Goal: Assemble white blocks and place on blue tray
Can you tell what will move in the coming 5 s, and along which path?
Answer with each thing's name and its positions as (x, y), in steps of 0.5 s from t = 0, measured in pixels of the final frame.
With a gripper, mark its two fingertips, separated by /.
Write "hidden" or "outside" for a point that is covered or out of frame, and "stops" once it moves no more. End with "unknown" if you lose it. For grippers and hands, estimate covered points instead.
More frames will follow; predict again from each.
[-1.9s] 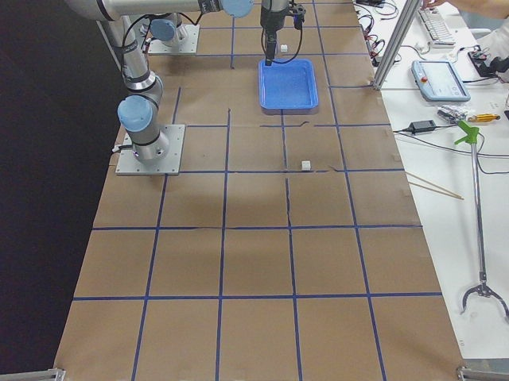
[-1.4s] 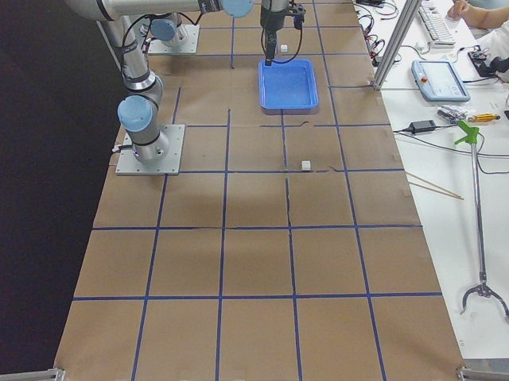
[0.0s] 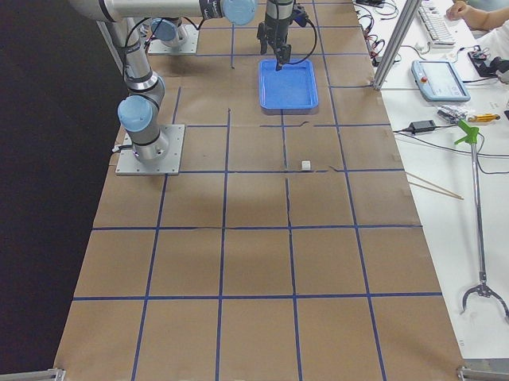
white block: hidden hidden hidden hidden hidden (284, 68) (281, 74) (278, 80) (278, 81) (278, 82) hidden
robot's left gripper: (282, 37)/(283, 47) (284, 42)/(284, 52) (286, 46)/(286, 50) (291, 44)/(290, 48) (290, 59)/(286, 62) (288, 69)/(281, 70) (287, 75)/(280, 76) (283, 81)/(276, 81) (285, 81)/(273, 82) (287, 62)/(268, 63) (276, 28)/(256, 27)
robot's right gripper: (264, 55)/(278, 71) (266, 79)/(289, 90) (279, 114)/(305, 116) (292, 136)/(317, 137) (297, 154)/(320, 153) (297, 162)/(318, 161) (295, 165)/(316, 165) (295, 166)/(315, 165) (299, 166)/(311, 165) (303, 164)/(311, 164) (307, 149)/(316, 148)

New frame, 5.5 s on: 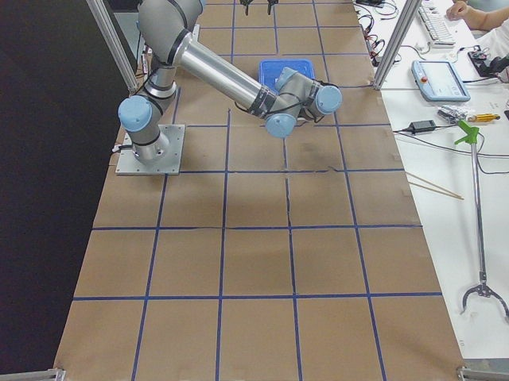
robot's left gripper: (269, 15)/(249, 16) outside/(257, 6) outside outside outside outside stops
robot's right gripper: (297, 116)/(305, 116) (291, 96)/(298, 96) (284, 87)/(291, 86) (280, 86)/(287, 85) (276, 87)/(283, 87) (275, 87)/(282, 87) (275, 87)/(282, 87) (272, 86)/(287, 87) (273, 85)/(291, 88) (273, 90)/(290, 97) (271, 96)/(285, 107)

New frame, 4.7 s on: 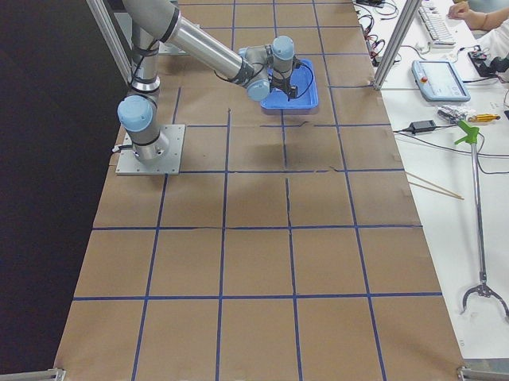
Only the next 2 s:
robot's right gripper: (272, 92)/(288, 100) (271, 95)/(283, 108) (267, 80)/(271, 95) (262, 59)/(263, 75) (264, 55)/(265, 70)

